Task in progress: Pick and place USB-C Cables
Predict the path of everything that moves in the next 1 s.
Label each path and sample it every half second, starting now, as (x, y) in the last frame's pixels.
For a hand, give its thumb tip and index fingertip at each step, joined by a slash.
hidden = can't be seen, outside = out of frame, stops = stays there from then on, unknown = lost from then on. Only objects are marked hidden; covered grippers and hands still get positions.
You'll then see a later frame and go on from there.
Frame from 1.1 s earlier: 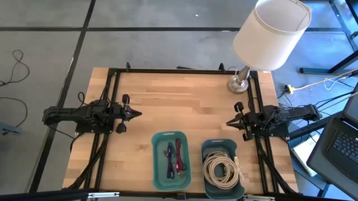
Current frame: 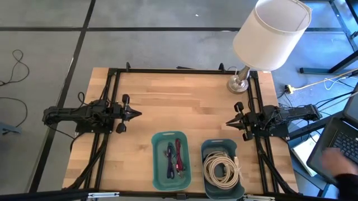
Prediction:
human hand: (339, 151)/(328, 149) (325, 159)/(314, 149) (325, 159)/(314, 149)

